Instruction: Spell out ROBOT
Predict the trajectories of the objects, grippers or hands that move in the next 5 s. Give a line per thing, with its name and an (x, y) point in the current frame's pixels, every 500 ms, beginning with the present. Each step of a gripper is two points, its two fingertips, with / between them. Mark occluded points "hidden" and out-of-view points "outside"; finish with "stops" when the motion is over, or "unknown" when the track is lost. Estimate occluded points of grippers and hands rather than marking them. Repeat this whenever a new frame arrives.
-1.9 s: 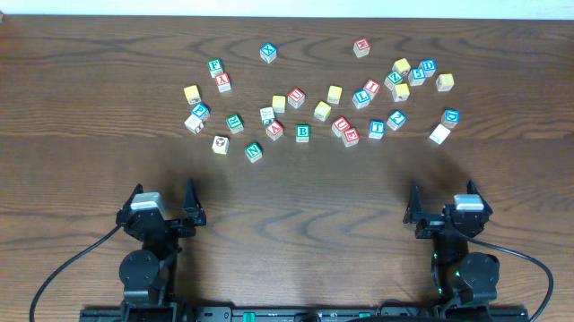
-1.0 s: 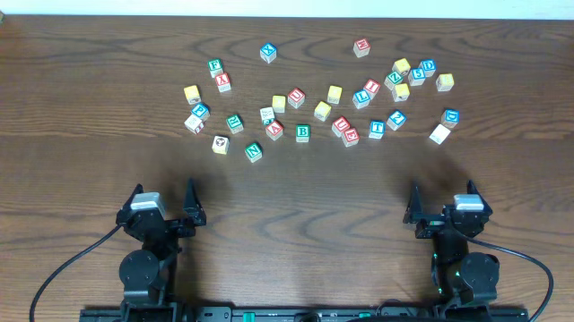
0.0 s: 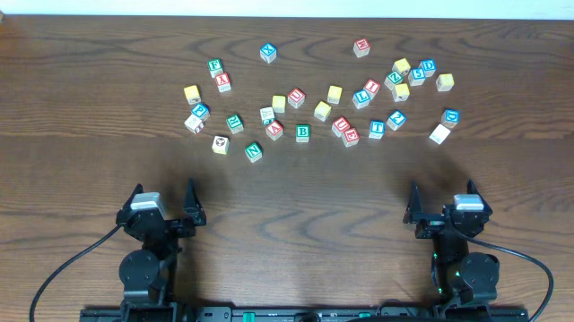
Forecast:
robot's left gripper: (142, 186)/(189, 181) (142, 186)/(189, 181) (142, 186)/(189, 181) (142, 186)/(189, 181) (147, 192)/(193, 187) (152, 154)/(199, 151) (157, 133)/(203, 130) (182, 126)/(225, 126) (196, 120)/(239, 122) (201, 108)/(244, 110) (203, 109)/(245, 111)

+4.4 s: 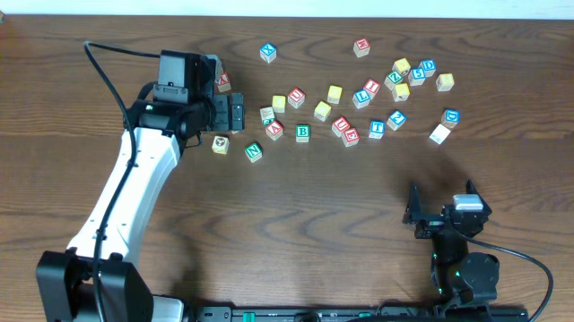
robot's left gripper: (200, 107)/(242, 109) (203, 109)/(245, 111) (204, 104)/(246, 106) (204, 108)/(240, 99) (209, 133)/(232, 98) (219, 126)/(228, 103) (226, 129)/(237, 100) (222, 124)/(235, 97) (220, 125)/(238, 102) (220, 127)/(242, 109) (222, 125)/(244, 108)

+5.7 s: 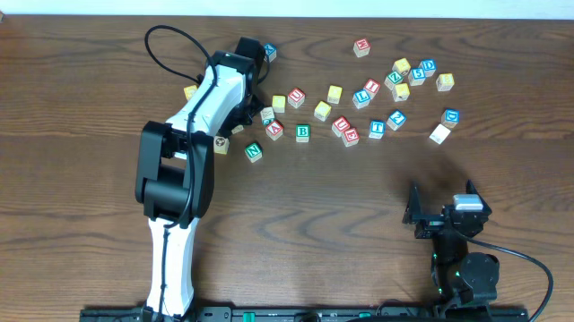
green R block: (235, 123) (236, 123) (237, 123) (238, 115) (242, 110) (261, 142) (280, 177) (281, 182) (274, 182) (266, 182) (260, 182)
robot's left gripper: (223, 130)/(244, 114) (229, 126)/(239, 118) (231, 124)/(238, 119) (233, 118)/(241, 115) (229, 98)/(239, 98) (260, 130)/(268, 136) (284, 171)/(287, 180) (283, 180)/(285, 189) (276, 182)/(276, 190) (265, 177)/(266, 186) (266, 179)/(267, 187)

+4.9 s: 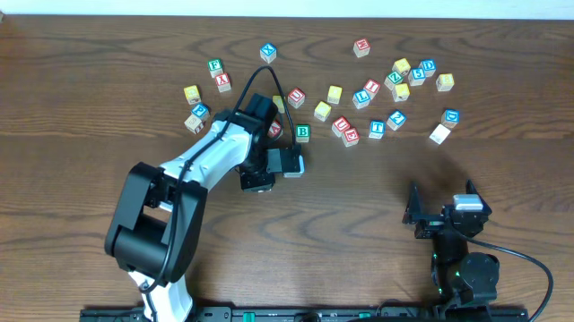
robot's left gripper: (266, 179)/(267, 187) (265, 178)/(266, 196) (266, 172)/(268, 198) (269, 148)/(273, 187) (264, 112)/(285, 155) (230, 116)/(275, 129) (227, 119)/(273, 122) (242, 85)/(288, 84) (257, 114)/(296, 114) (260, 104)/(299, 106) (254, 96)/(292, 98)

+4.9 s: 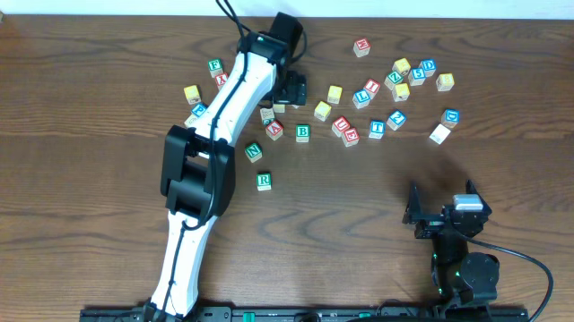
robot's left gripper: (256, 97)/(295, 99) (253, 94)/(292, 96) (254, 102)/(292, 104) (258, 104)/(288, 106) (260, 100)/(289, 102) (263, 100)/(287, 102) (263, 104)/(287, 105) (267, 101)/(285, 102) stops

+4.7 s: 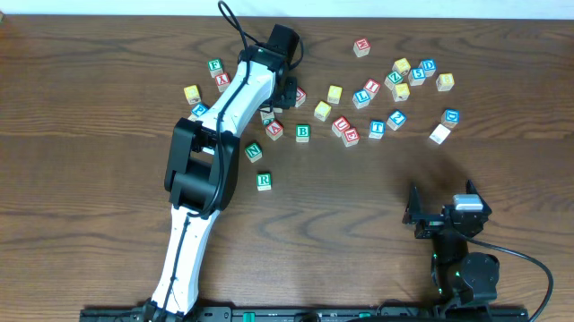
robot's left gripper: (272, 100)/(281, 101) (271, 98)/(281, 99) (260, 65)/(272, 66) (230, 96)/(244, 96) (272, 138)/(284, 140) (282, 172)/(293, 172) (279, 178)/(290, 178) stops

